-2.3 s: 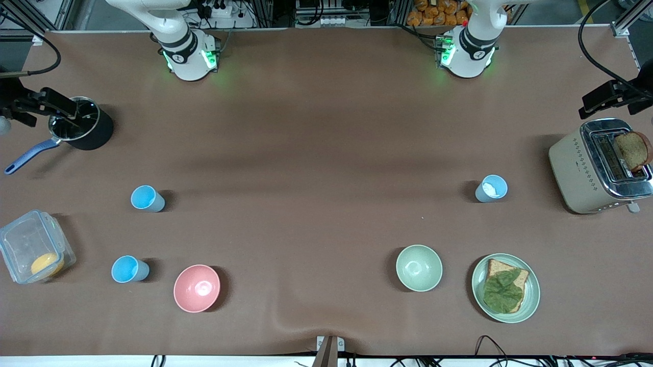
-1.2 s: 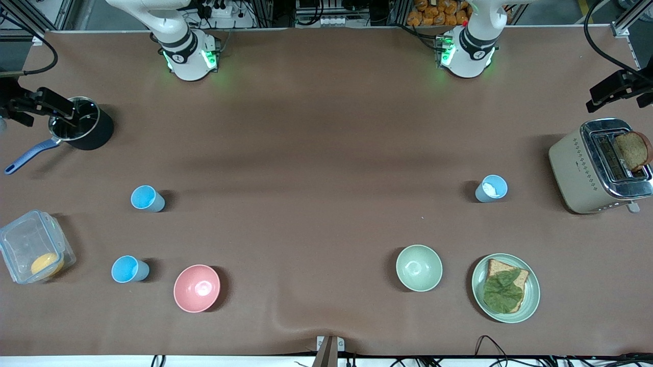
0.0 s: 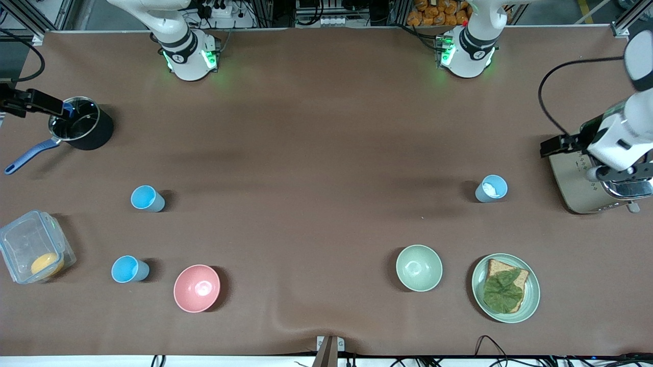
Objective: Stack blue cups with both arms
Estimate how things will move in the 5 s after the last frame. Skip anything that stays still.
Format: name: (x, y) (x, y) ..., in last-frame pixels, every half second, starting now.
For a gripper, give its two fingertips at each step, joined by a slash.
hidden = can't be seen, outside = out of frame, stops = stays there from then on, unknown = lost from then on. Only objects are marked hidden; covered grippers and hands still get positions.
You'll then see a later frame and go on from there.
pale blue cup: (491, 189) (491, 189) (491, 189) (490, 189) (489, 189) (488, 189) (484, 187) (465, 183) (435, 176) (403, 165) (356, 157)
robot's left gripper: (543, 155)/(580, 152) (523, 171)/(556, 168) (503, 182)/(533, 179) (501, 186)/(528, 184) (496, 187)/(516, 185) (498, 187)/(499, 187) (495, 186)/(496, 186) (479, 184)/(481, 184) (444, 175)/(445, 175) (416, 164)/(417, 164) (364, 154)/(365, 154)
robot's right gripper: (28, 113)/(68, 116) (32, 108)/(71, 110) (57, 148)/(92, 150) (86, 190)/(116, 194) (110, 194)/(138, 196) (119, 192)/(140, 194) (131, 194)/(135, 194) stops

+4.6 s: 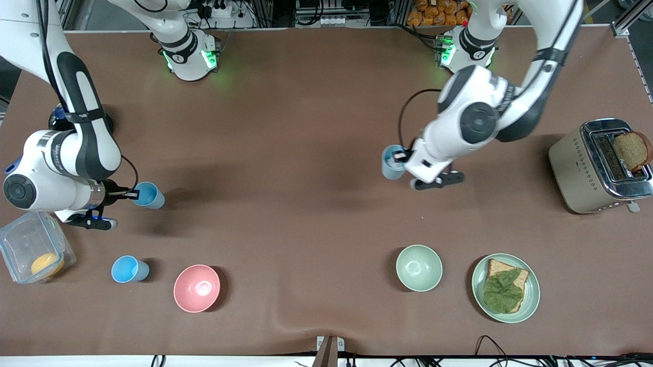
blue cup: (148, 196) (148, 196) (152, 196) (155, 197) (185, 189) (238, 174) (291, 159) (317, 153) stops
pale blue cup: (395, 162) (348, 156) (336, 160) (323, 163) (317, 164) stops
robot's left gripper: (405, 160)/(406, 160) (353, 154)/(354, 154) (328, 160)/(329, 160) (325, 161)/(328, 160) (318, 160)/(339, 149) (369, 146)/(399, 131) (471, 145)/(505, 133) (532, 151)/(569, 141) (552, 149)/(590, 140) (591, 134)/(634, 127) (597, 128)/(642, 121)
robot's right gripper: (135, 192)/(137, 192) (135, 192)/(136, 192) (135, 192)/(136, 192) (134, 195)/(135, 195) (165, 194)/(166, 194) (270, 165)/(271, 165) (299, 153)/(300, 153) (305, 149)/(307, 149) (302, 152)/(308, 152) (250, 166)/(279, 165) (136, 175)/(170, 172)

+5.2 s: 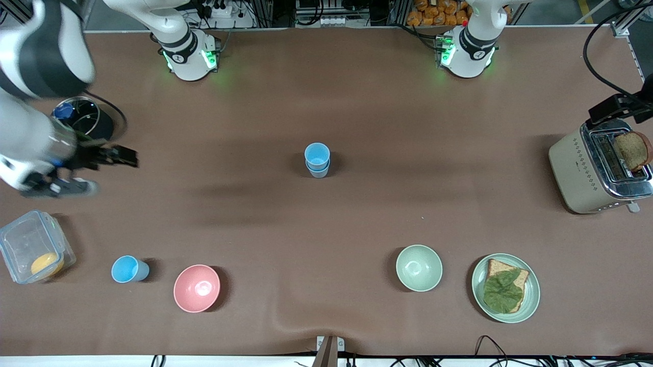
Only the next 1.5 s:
robot's left gripper: (589, 126)/(633, 120) (575, 125)/(619, 120) stops
robot's right gripper: (98, 165)/(134, 162) (64, 140)/(104, 138) (51, 138)/(91, 138) (47, 140)/(88, 140)

